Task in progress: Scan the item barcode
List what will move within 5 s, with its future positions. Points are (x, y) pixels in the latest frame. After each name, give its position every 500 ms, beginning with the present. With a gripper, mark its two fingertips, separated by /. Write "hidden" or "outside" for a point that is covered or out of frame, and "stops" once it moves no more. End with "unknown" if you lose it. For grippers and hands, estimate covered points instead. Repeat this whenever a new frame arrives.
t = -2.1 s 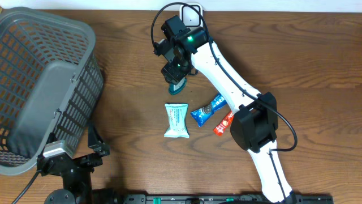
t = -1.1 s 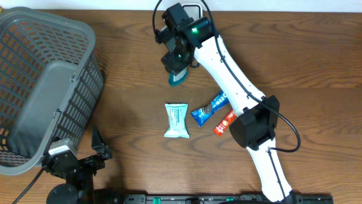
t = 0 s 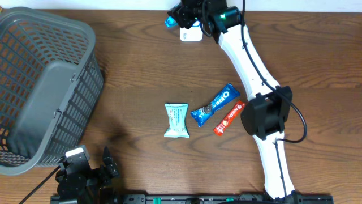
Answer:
teal mouthwash bottle: (176, 19) (178, 13) (180, 9) (183, 11) (186, 13) (187, 13) (187, 15) (186, 17) (185, 18) (186, 19) (187, 27)
robot's right gripper: (170, 11)/outside (167, 6)/outside (181, 3)/outside (181, 11)/(192, 1) (190, 14)/(199, 3) (189, 14)/(198, 3) (188, 13)/(196, 2) (185, 20)/(191, 8) (191, 21)/(196, 9) (191, 21)/(197, 10) (193, 23)/(198, 14)

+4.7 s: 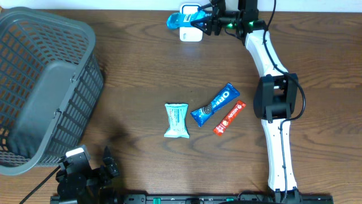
teal mouthwash bottle: (187, 19) (187, 32) (199, 38) (257, 48) (315, 57) (342, 67) (349, 75) (355, 84) (357, 88) stops
robot's right gripper: (193, 21)/(198, 11) (189, 26)/(194, 19) (189, 31)/(200, 23) (247, 45)/(264, 38) (314, 46)/(335, 44) outside outside outside outside (237, 42)/(258, 49) (205, 86)/(221, 95)

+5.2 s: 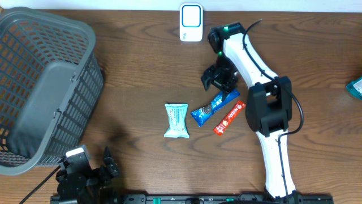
blue Oreo pack: (215, 105) (215, 106) (205, 95) (182, 66) (157, 65) (173, 36) (187, 12) (191, 11) (211, 17) (259, 25) (292, 42)
robot's right gripper: (208, 91)/(222, 101) (214, 105)/(217, 107) (204, 94)/(204, 94) (174, 71)/(174, 71) (155, 70)/(155, 70) (161, 48)/(161, 48) outside outside (199, 1)/(199, 1) (242, 9)/(242, 9) (339, 42)/(339, 42)

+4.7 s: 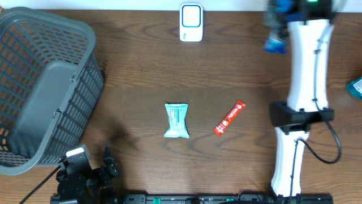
blue Oreo pack: (278, 28) (301, 51) (324, 73) (337, 88) (337, 90) hidden (338, 90) stops
red Nescafe sachet: (230, 118) (230, 118) (230, 118) (230, 118) (230, 118) (230, 118) (230, 118) (230, 118) (231, 119) (234, 121) (204, 110)
robot's right gripper: (291, 20)/(291, 20) (344, 63)/(344, 63) (335, 74)/(361, 88) (298, 57)/(327, 70) (279, 53)/(314, 66) (247, 67)/(279, 74) (238, 102)/(254, 110) (221, 97)/(242, 109) (226, 113)/(239, 120) (236, 119)/(236, 119) (195, 108)/(195, 108)

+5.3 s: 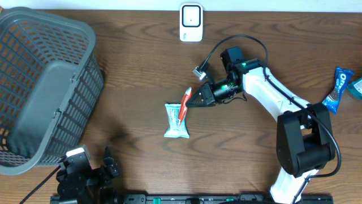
red Nescafe sachet: (184, 107) (179, 103) (185, 106) (204, 111) (212, 114) (214, 115) (211, 117) (204, 130) (191, 115) (188, 109) (197, 92)
robot's right gripper: (185, 105)/(185, 105) (182, 101)/(182, 101) (184, 106)/(184, 106) (206, 109)/(206, 109) (214, 111)/(230, 106) (200, 117)/(211, 108) (206, 116)/(209, 113) (206, 132)/(206, 132) (184, 105)/(184, 105) (184, 103)/(184, 103) (198, 86)/(198, 86)

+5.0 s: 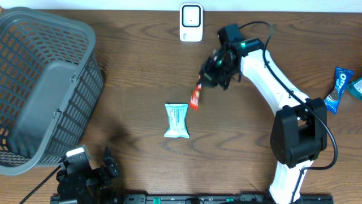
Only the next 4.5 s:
red Nescafe sachet: (198, 91) (200, 42) (201, 17) (214, 23) (216, 37) (216, 39) (216, 39) (217, 40) (228, 43) (274, 54)
robot's right gripper: (199, 81)/(199, 81) (207, 34)/(207, 34) (207, 16)/(207, 16) (218, 17)/(218, 17) (241, 23)/(245, 31) (209, 28)/(222, 38) (216, 25)/(232, 32) (218, 35)/(231, 40) (229, 41)/(229, 41) (280, 52)/(280, 52)

